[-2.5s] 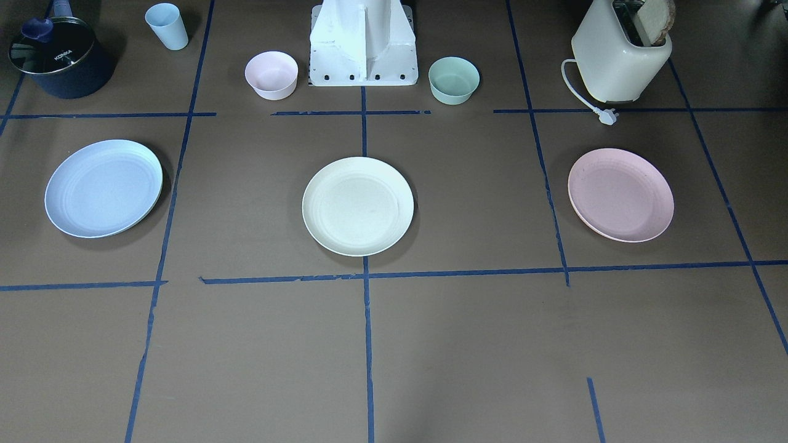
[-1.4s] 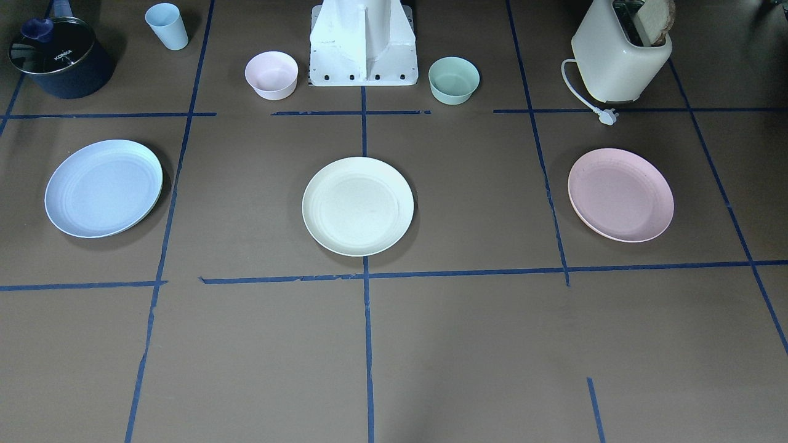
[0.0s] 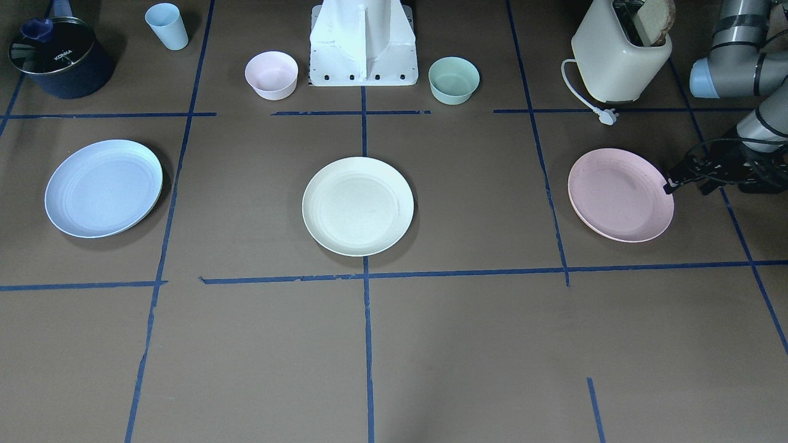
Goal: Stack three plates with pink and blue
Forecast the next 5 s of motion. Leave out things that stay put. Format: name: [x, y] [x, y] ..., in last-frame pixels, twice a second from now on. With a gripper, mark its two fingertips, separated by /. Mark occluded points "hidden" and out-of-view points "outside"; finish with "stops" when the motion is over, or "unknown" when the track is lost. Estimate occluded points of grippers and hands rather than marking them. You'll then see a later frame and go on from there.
pink plate: [621, 194] [619, 196] [618, 197] [553, 202] [468, 208] [403, 212] [384, 209] [366, 206] [357, 204] stops
robot's left gripper: [698, 193]/[664, 192] [682, 193]/[653, 193] [662, 195]/[659, 195] [634, 188]/[632, 187] [554, 205]/[552, 205] [435, 200]/[433, 200] [409, 192]/[406, 192] [442, 193]/[415, 193] [587, 204]/[547, 197] [750, 182]/[707, 171] outside/[779, 129]

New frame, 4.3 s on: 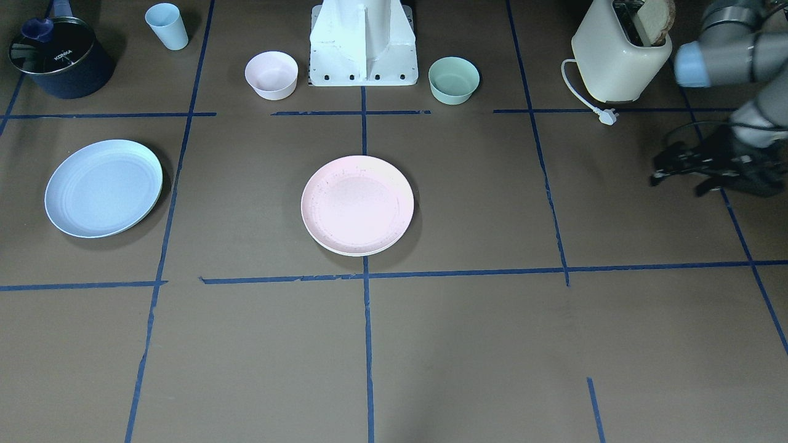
light blue plate: [103, 188] [103, 188] [103, 188] [103, 188] [104, 188] [106, 188] [135, 188] [205, 187] [315, 190] [345, 196] [358, 201]
robot's left gripper: [691, 194]/[650, 184] outside/[767, 143] outside/[780, 125] outside/[779, 124] stops
robot's right gripper: outside outside outside [54, 200]/[13, 204] [68, 199]/[38, 202] [56, 200]/[51, 200] [67, 190]/[64, 191] [145, 192]/[143, 193] [274, 180]/[271, 180] [306, 186]/[304, 186] [306, 195]/[290, 194]

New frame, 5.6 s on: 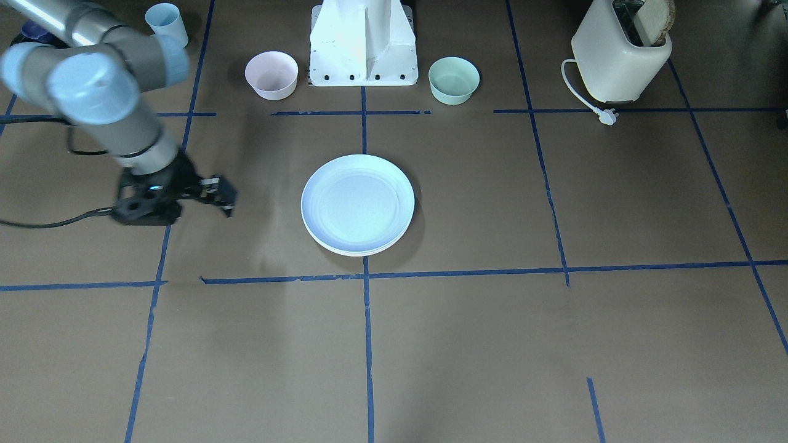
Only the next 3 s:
robot's right gripper: [229, 217]/[183, 218] [26, 222]/outside outside outside stops

